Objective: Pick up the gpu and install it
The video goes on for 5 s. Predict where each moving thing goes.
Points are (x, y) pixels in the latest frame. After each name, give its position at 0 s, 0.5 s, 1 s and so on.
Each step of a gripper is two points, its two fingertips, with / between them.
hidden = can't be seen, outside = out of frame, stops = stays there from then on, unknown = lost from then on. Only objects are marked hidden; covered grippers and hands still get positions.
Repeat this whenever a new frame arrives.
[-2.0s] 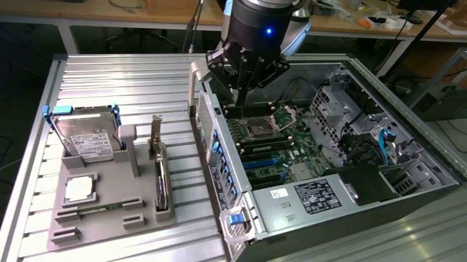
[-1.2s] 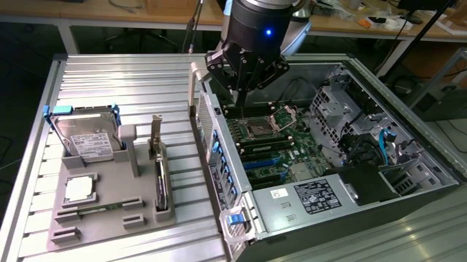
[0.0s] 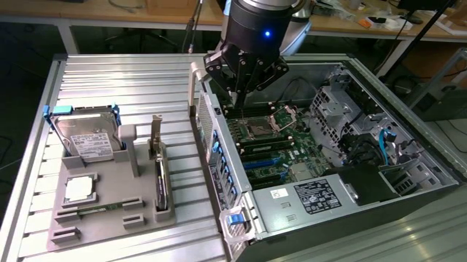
gripper: (237, 104)/(236, 104) (236, 104)/(236, 104) (236, 105)/(235, 105) (235, 106)/(234, 106) (234, 107)/(234, 107) (233, 108)/(233, 108) (231, 112)/(231, 112) (230, 114)/(230, 114) stops

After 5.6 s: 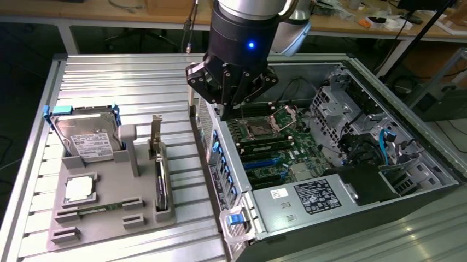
gripper: (225, 115)/(224, 115) (223, 116)/(222, 116) (220, 116)/(220, 116) (218, 117)/(218, 117) (217, 117)/(216, 117) (215, 118)/(215, 118) (213, 118)/(212, 118) (210, 119)/(210, 119) (208, 120)/(207, 120) (205, 121)/(204, 121) (202, 123)/(202, 123)

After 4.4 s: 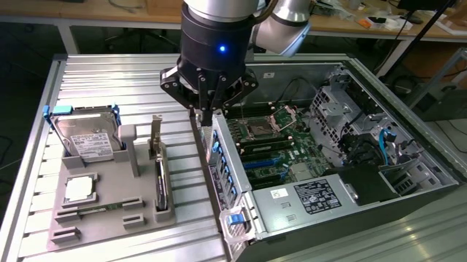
gripper: (205, 121)/(205, 121) (203, 123)/(202, 123) (199, 125)/(198, 125) (193, 127)/(192, 127) (186, 128)/(186, 128) (179, 130)/(178, 130) (171, 132)/(171, 132) (163, 133)/(163, 133) (156, 134)/(156, 134) stops

